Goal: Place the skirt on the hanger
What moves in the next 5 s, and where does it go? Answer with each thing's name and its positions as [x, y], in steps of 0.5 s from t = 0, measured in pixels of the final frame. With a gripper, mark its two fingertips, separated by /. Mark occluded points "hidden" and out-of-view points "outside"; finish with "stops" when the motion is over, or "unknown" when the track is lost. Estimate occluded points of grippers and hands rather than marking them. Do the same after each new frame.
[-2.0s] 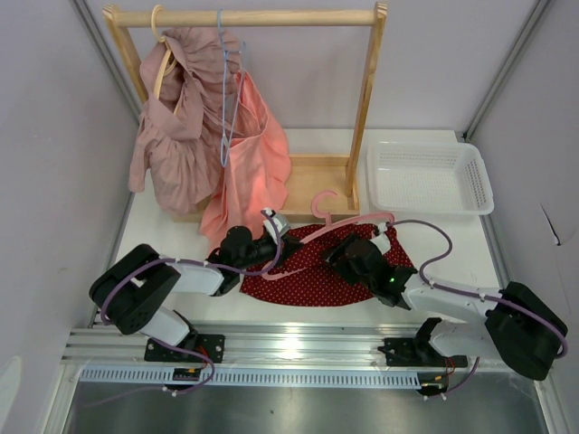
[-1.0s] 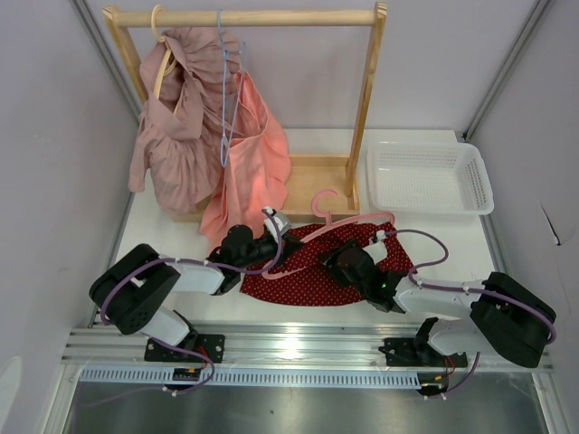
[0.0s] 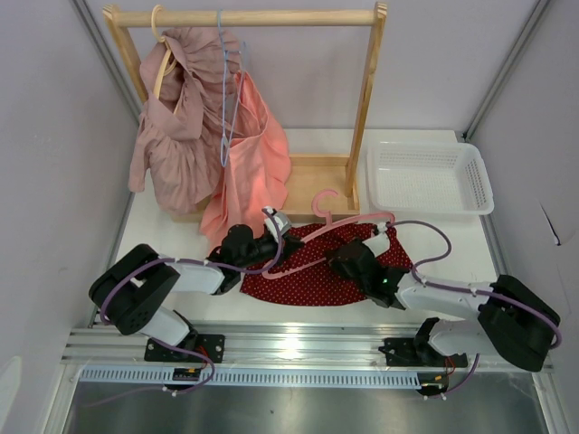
red polka-dot skirt: [326, 265] [328, 264] [329, 262] [329, 263] [331, 259] [323, 259] [316, 256] [312, 253] [318, 248] [316, 244] [319, 234]
pink plastic hanger: [329, 236] [333, 230] [334, 225] [333, 224] [333, 217] [327, 220] [320, 217] [320, 215] [324, 216] [320, 211] [321, 197]
robot's left gripper: [303, 241]/[303, 241] [308, 235]/[308, 235] [311, 229]/[311, 229] [309, 229]/[309, 229] [307, 224]/[307, 224] [303, 230]/[303, 230] [291, 229]/[291, 229] [289, 227]/[289, 227] [288, 230]/[288, 230] [287, 225]/[287, 225] [290, 210]/[290, 210]
robot's right gripper: [328, 253]/[328, 253] [331, 258]/[331, 258] [336, 266]/[336, 266] [344, 281]/[344, 281] [343, 280]/[350, 285] [361, 226]/[378, 237] [379, 210]/[393, 219] [379, 204]/[394, 211] [387, 201]/[392, 204] [377, 204]/[396, 210] [312, 243]/[329, 240]

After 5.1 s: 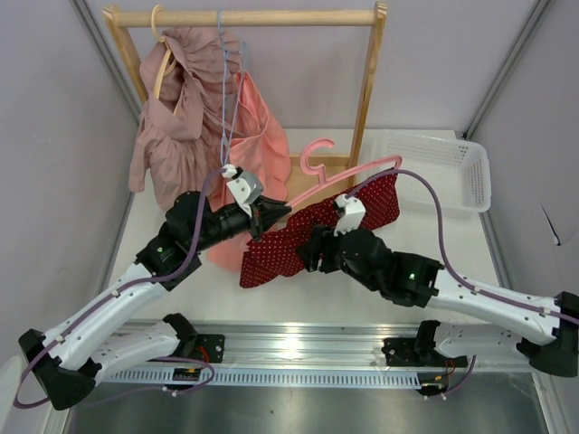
red polka-dot skirt: [320, 230] [323, 225] [323, 225] [323, 223] [313, 207] [305, 188] [298, 170] [293, 152] [306, 128] [307, 122] [310, 118]
pink plastic hanger: [322, 192] [324, 186] [325, 185] [326, 184] [316, 167] [302, 143] [288, 118] [292, 99] [303, 80] [306, 76] [308, 75]
robot's left gripper: [290, 207]/[290, 207] [293, 202]/[293, 202] [293, 201]/[293, 201] [294, 200]/[294, 200] [288, 185]/[288, 185] [271, 164]/[271, 164] [261, 143]/[261, 143] [277, 115]/[277, 115] [291, 95]/[291, 95] [298, 91]/[298, 91] [304, 90]/[304, 90]
robot's right gripper: [298, 248]/[316, 244] [273, 251]/[292, 241] [273, 239]/[284, 233] [272, 246]/[272, 246] [287, 231]/[312, 220] [398, 170]/[422, 178] [398, 172]/[422, 179] [389, 170]/[414, 177] stops

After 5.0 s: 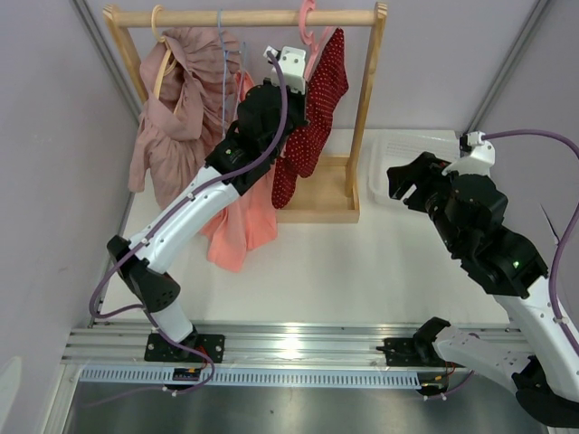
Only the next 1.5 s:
robot's left gripper: [303, 90]/[303, 90] [305, 90]/[306, 90] [290, 80]/[311, 85] [222, 149]/[251, 158]
robot's right gripper: [392, 168]/[415, 175] [392, 168]/[416, 175] [391, 169]/[416, 176] [374, 179]/[408, 186]

